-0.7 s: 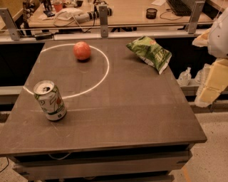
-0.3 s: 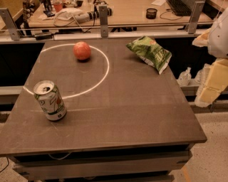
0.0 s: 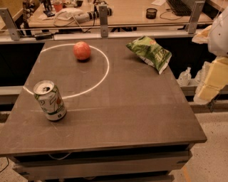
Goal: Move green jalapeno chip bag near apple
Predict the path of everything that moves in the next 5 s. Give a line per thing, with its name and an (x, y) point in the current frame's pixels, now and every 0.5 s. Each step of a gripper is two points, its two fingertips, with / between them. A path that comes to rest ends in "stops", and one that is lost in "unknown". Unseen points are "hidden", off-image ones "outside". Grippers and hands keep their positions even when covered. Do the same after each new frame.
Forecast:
robot gripper: (199, 101)/(193, 40) (202, 97)/(211, 34) (200, 85)/(216, 28) (198, 68)/(215, 24) (194, 54)/(215, 23) (190, 47)/(215, 23) (188, 47)/(214, 23) (185, 49)/(212, 24) (177, 52)/(201, 26) (168, 55)/(188, 31) (163, 61)/(180, 37)

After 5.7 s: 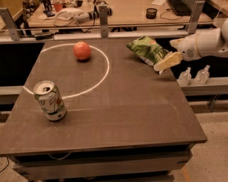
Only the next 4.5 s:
green jalapeno chip bag: (150, 54) (150, 54) (150, 54) (149, 51) (149, 49) (141, 49) (131, 49) (120, 50) (112, 49) (107, 49)
robot gripper: (156, 68)/(171, 43) (151, 66)/(165, 42) (147, 64)/(159, 42) (148, 57)/(157, 42) (149, 51)/(154, 42) (142, 51)/(147, 42) (133, 51)/(137, 43) (122, 52)/(127, 43) (115, 51)/(119, 42) (110, 51)/(115, 42)

